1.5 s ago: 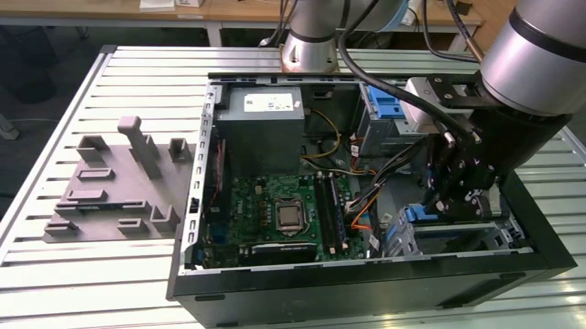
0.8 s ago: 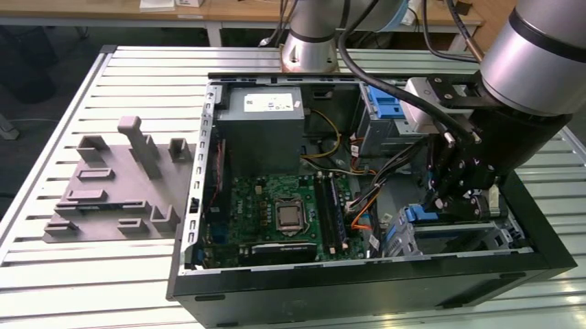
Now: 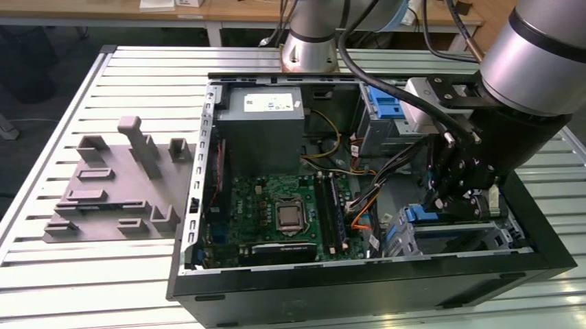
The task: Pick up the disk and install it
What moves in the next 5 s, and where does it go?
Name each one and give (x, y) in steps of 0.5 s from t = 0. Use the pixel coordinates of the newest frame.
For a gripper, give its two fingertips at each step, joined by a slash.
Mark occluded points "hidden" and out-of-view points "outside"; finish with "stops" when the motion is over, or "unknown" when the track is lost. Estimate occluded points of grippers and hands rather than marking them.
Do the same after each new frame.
gripper: (431, 207)/(431, 207) (433, 207)/(433, 207) (438, 207)/(438, 207) (440, 205)/(440, 205) (446, 202)/(446, 202) (460, 201)/(460, 201) (467, 197)/(467, 197) (471, 189)/(471, 190) (474, 184)/(474, 184) (472, 178)/(472, 178) (469, 174)/(472, 178)

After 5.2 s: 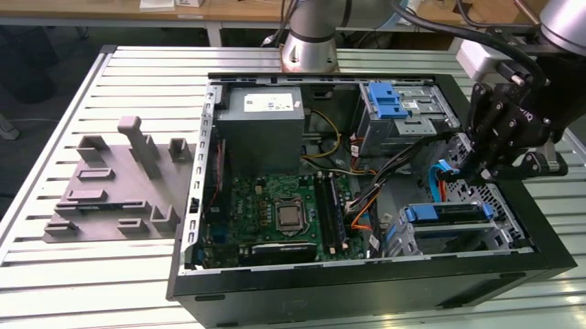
gripper: (469, 171)/(473, 180) (466, 167)/(473, 180) (464, 166)/(470, 178) (462, 163)/(468, 176) (462, 164)/(468, 176) (464, 169)/(465, 172) (463, 169)/(465, 173) (462, 172)/(464, 175) (464, 179)/(465, 183) (464, 184)/(466, 187) (464, 189)/(466, 193)

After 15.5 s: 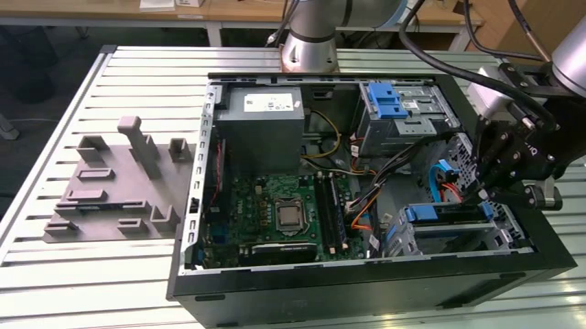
gripper: (471, 198)/(471, 199) (471, 198)/(471, 199) (471, 198)/(471, 199) (471, 198)/(471, 199) (472, 198)/(472, 198) (471, 198)/(472, 198) (473, 194)/(473, 194) (475, 190)/(475, 191) (474, 188)/(474, 189) (475, 184)/(476, 185) (472, 181)/(472, 182)

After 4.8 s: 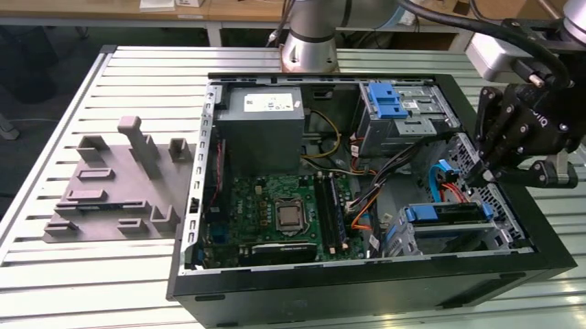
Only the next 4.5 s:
gripper: (475, 182)/(475, 182) (465, 181)/(465, 182) (458, 179)/(458, 179) (455, 173)/(455, 174) (454, 171)/(454, 172) (453, 170)/(454, 173) (451, 166)/(455, 175) (449, 166)/(453, 176) (447, 168)/(451, 177) (445, 170)/(450, 179)

